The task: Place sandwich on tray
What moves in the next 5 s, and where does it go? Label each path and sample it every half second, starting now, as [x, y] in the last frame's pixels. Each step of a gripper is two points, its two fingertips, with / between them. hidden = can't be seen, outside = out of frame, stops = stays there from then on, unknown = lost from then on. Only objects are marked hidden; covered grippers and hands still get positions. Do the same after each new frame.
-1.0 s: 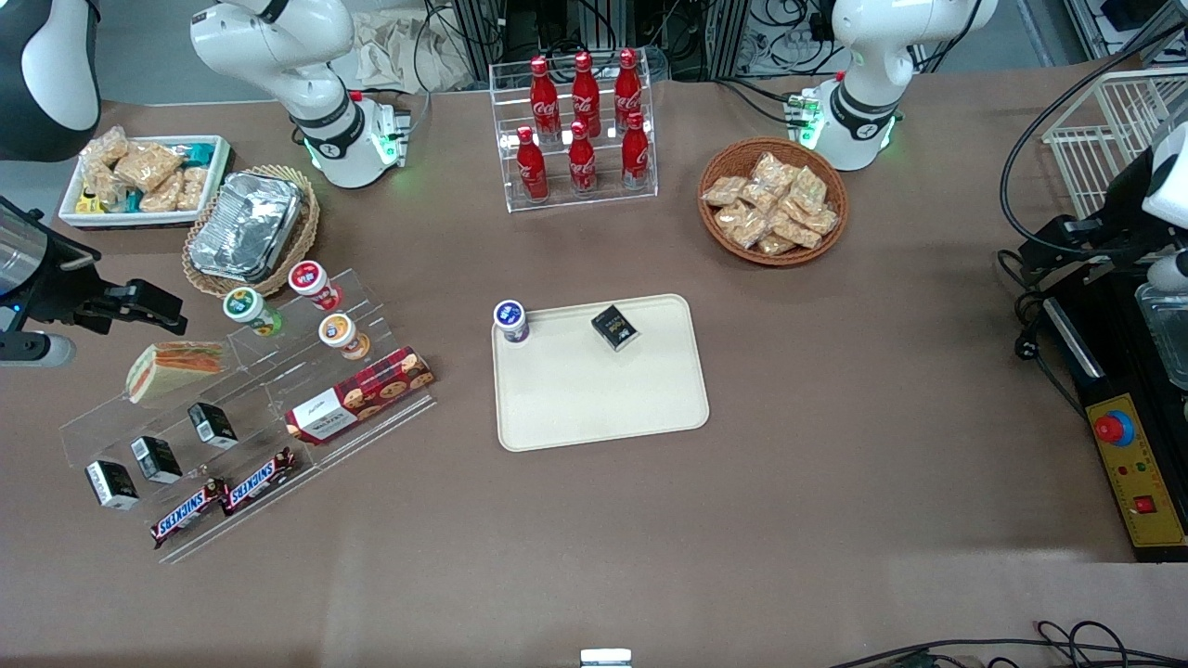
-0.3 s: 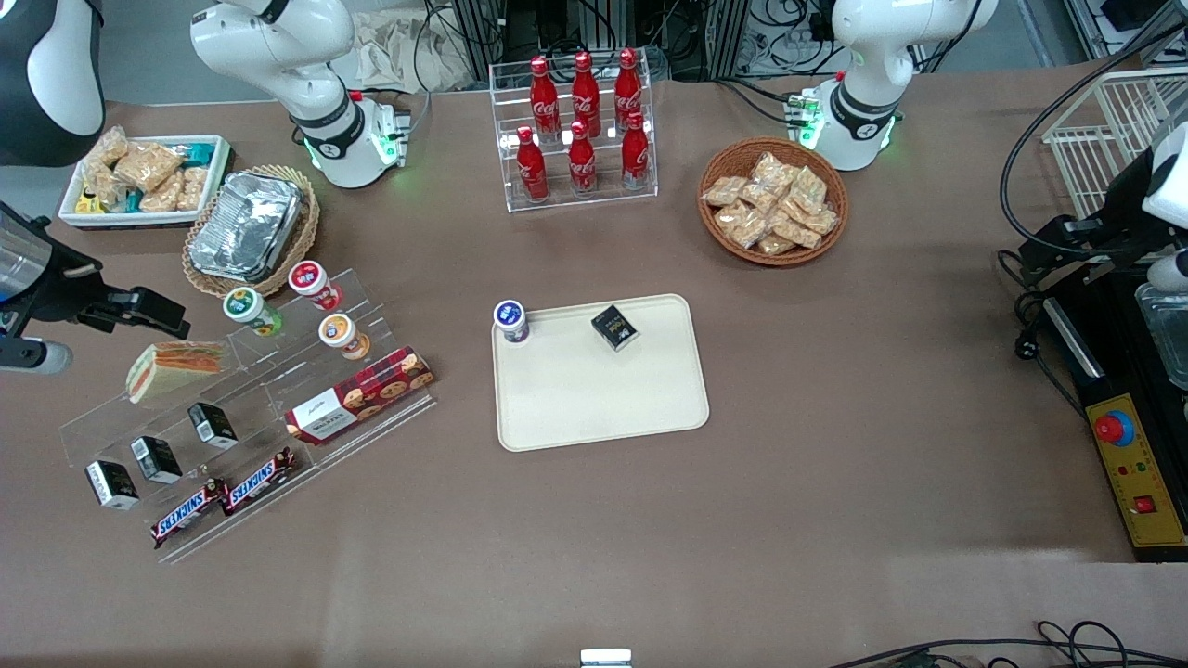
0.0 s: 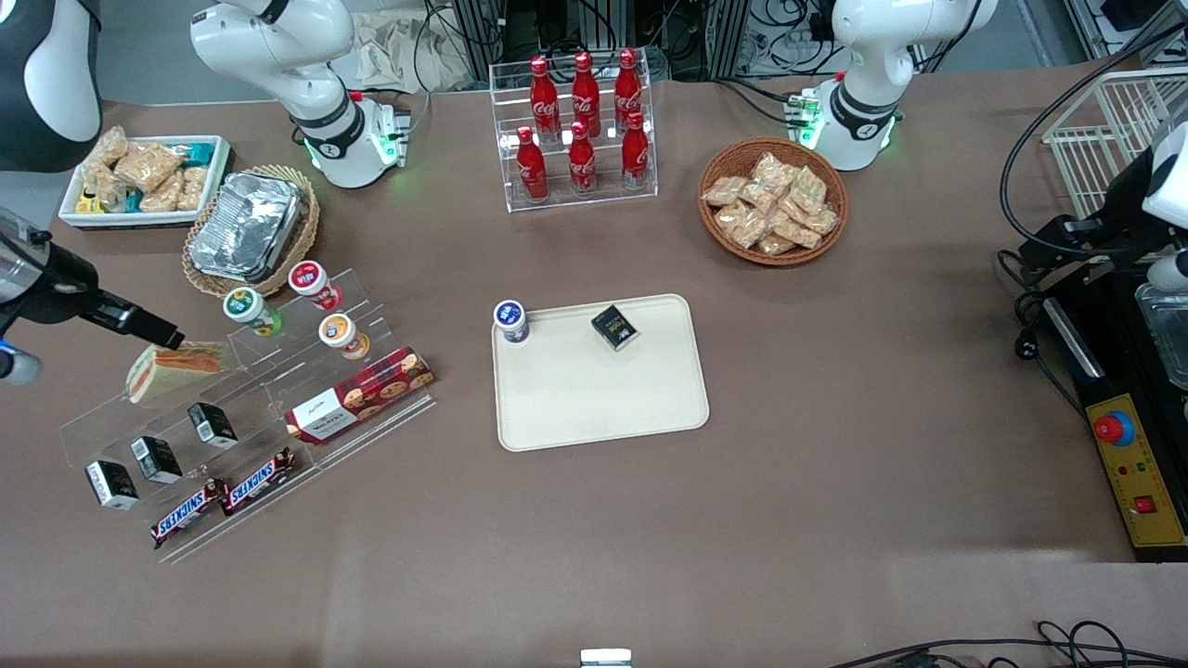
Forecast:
wrapped triangular sandwich: [173, 369] [173, 369] [173, 369] [173, 369] [173, 369] [170, 375] [164, 385] [159, 395] [167, 395] [202, 381] [312, 386]
gripper: [120, 319]/[178, 342] [92, 314]/[126, 366] [91, 339]/[94, 399] [135, 349]/[133, 405] [147, 341]/[144, 394] [158, 342]/[156, 394] [173, 353]/[171, 392] [165, 382]/[167, 403] [169, 388]/[181, 397] [197, 374]/[211, 374] [303, 367]/[318, 361]

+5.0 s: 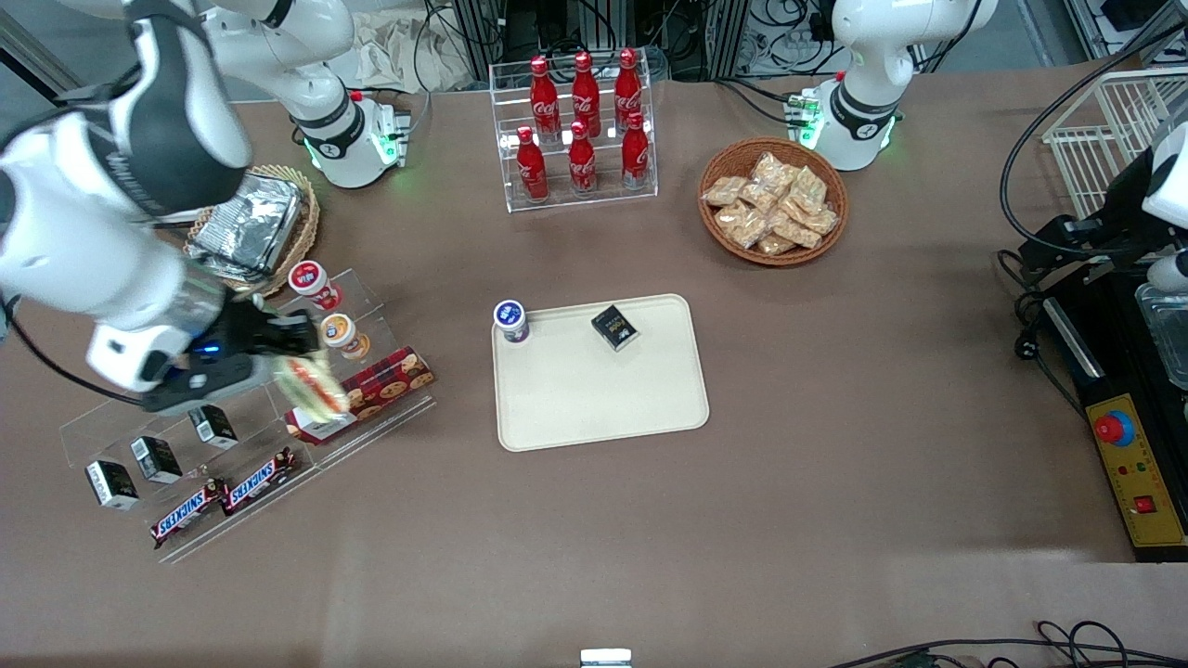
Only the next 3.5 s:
wrapped triangular sandwich: [312, 386] [466, 377] [571, 379] [586, 402] [583, 412] stops
gripper: [303, 367]/[318, 361] [450, 367]/[462, 357] [543, 380]/[551, 368] [558, 412]/[563, 401] [572, 423]/[576, 412] [588, 426]/[598, 392] [579, 430]/[601, 381] [389, 438]/[435, 386]

